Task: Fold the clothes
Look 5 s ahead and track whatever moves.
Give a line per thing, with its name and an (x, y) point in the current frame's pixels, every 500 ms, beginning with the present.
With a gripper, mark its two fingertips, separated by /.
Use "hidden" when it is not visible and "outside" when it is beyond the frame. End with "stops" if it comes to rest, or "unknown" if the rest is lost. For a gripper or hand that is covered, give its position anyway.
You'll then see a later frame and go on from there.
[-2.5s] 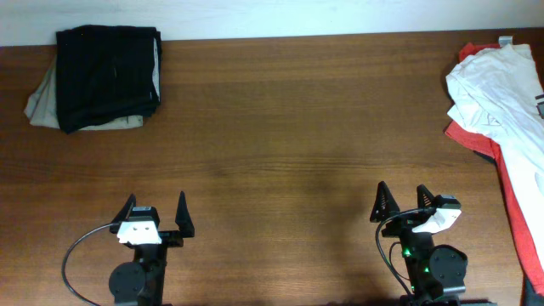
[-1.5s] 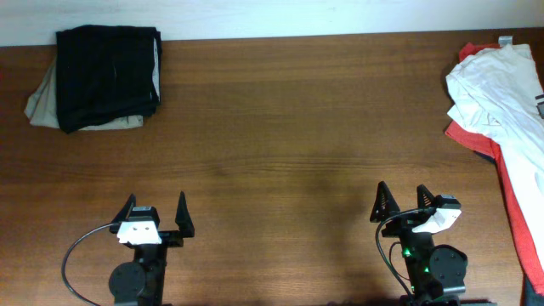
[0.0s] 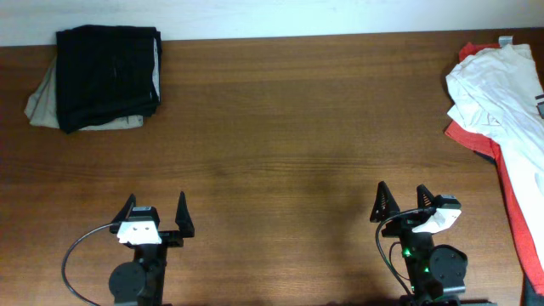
white printed T-shirt: (508, 112) (508, 112) (508, 112) (508, 112) (508, 112) (508, 112) (508, 112) (508, 112) (457, 116) (293, 119) (274, 131)
robot's right gripper: (382, 183)/(419, 186) (378, 183)/(412, 185) (371, 185)/(399, 178) (414, 115)/(460, 128) (472, 100)/(520, 104) (474, 110)/(509, 108) (480, 105)/(501, 105) (495, 107)/(495, 107) (388, 45)/(388, 45) (188, 127)/(220, 108) (322, 117)/(366, 110)

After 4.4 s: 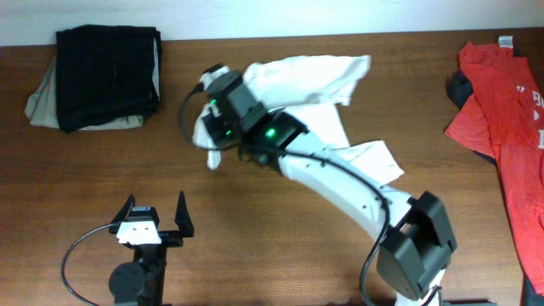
white printed T-shirt: (298, 116) (277, 129) (274, 131) (274, 131) (274, 131) (274, 131) (274, 131) (272, 132) stops
robot's left gripper: (134, 195)/(180, 192) (134, 195)/(180, 192) (134, 195)/(180, 192) (149, 174)/(195, 182) (171, 208)/(208, 204) (173, 203)/(211, 198) (170, 210)/(197, 202) (158, 200)/(158, 200) (147, 203)/(147, 203) stops
robot's right gripper: (210, 112)/(215, 109) (294, 102)/(337, 92) (378, 131)/(418, 147) (361, 131)/(395, 148) (360, 131)/(395, 148) (361, 131)/(395, 148) (360, 131)/(395, 148) (350, 133)/(382, 150) (303, 155)/(335, 169) (290, 162)/(321, 175) (327, 147)/(342, 154)

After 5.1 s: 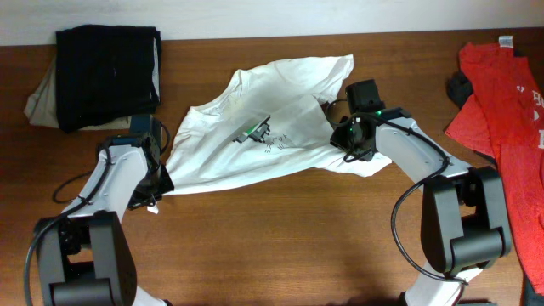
white printed T-shirt: (269, 130) (273, 132) (276, 135) (273, 142) (272, 145) (272, 146) (273, 148) (275, 150) stops
robot's left gripper: (147, 202)/(147, 202) (147, 202)/(147, 202) (152, 202)/(152, 202) (140, 181)/(140, 181) (140, 181)/(140, 181) (140, 181)/(140, 181) (141, 179)/(141, 179) stops
robot's right gripper: (337, 141)/(351, 148) (352, 153)/(352, 153) (392, 164)/(393, 164) (384, 143)/(418, 165) (351, 187)/(374, 195) (366, 206)/(369, 207) (389, 244)/(390, 245) (362, 201)/(402, 214) (354, 200)/(376, 209) (363, 206)/(366, 206) (366, 210)/(375, 212)

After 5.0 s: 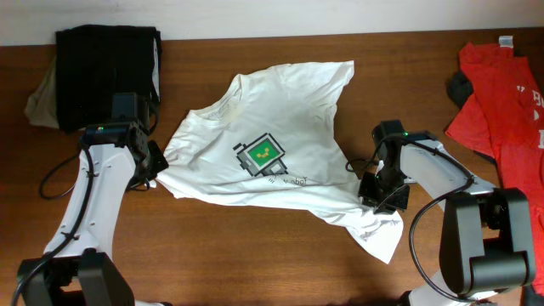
white printed T-shirt: (276, 151) (277, 148) (281, 142) (283, 147) (257, 169) (270, 155) (268, 150) stops
robot's left gripper: (143, 176)/(143, 176) (143, 176)/(143, 176) (126, 154)/(126, 154) (125, 154)/(125, 154) (70, 155)/(70, 155) (2, 98)/(2, 98) (116, 78)/(149, 61) (89, 102)/(134, 80) (84, 106)/(131, 79) (84, 106)/(131, 79) (120, 128)/(162, 101)
robot's right gripper: (366, 210)/(375, 213) (379, 208)/(379, 208) (386, 175)/(386, 176) (386, 175)/(386, 175) (419, 150)/(419, 150) (480, 101)/(481, 101) (397, 64)/(426, 77) (393, 94)/(432, 112) (391, 98)/(429, 116) (391, 98)/(429, 116) (384, 94)/(420, 113)

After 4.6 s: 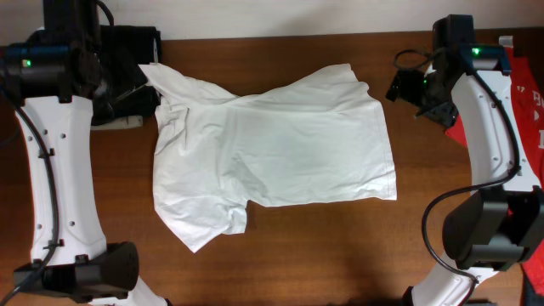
robot's left gripper: (84, 106)/(131, 79) (120, 128)/(166, 103) (157, 208)/(199, 193) (144, 242)/(179, 218) (164, 232)/(166, 230) (156, 244)/(173, 232) (147, 234)/(176, 211) (166, 224)/(167, 223) (164, 227)/(165, 226) (148, 238)/(181, 212) (148, 237)/(181, 212)
robot's right gripper: (391, 98)/(429, 116) (384, 94)/(420, 113) (388, 109)/(427, 125) (388, 113)/(427, 129) (387, 132)/(427, 147) (386, 129)/(425, 143) (384, 132)/(423, 146) (384, 135)/(423, 151) (394, 163)/(432, 181) (385, 188)/(406, 199) (379, 185)/(398, 195)

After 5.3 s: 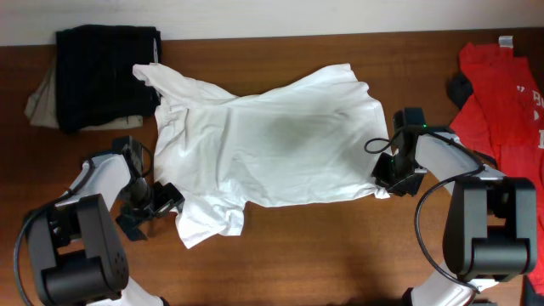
white printed T-shirt: (264, 150) (264, 150) (263, 151) (263, 151) (263, 155) (264, 162) (264, 165) (262, 160) (260, 157) stops
robot's left gripper: (148, 238)/(181, 212) (152, 236)/(180, 215) (149, 212)/(175, 193) (163, 218)/(181, 205) (171, 225)/(171, 225) (155, 221)/(155, 221) (154, 179)/(154, 179) (157, 151)/(157, 151) (160, 162)/(161, 162) (156, 175)/(164, 169) (137, 201)/(171, 179)
robot's right gripper: (381, 188)/(387, 191) (384, 188)/(384, 188) (383, 188)/(384, 188) (383, 188)/(384, 188) (388, 201)/(388, 201) (413, 197)/(413, 198) (406, 166)/(406, 166) (391, 170)/(391, 171) (386, 136)/(389, 139) (358, 122)/(385, 141) (358, 128)/(385, 146)

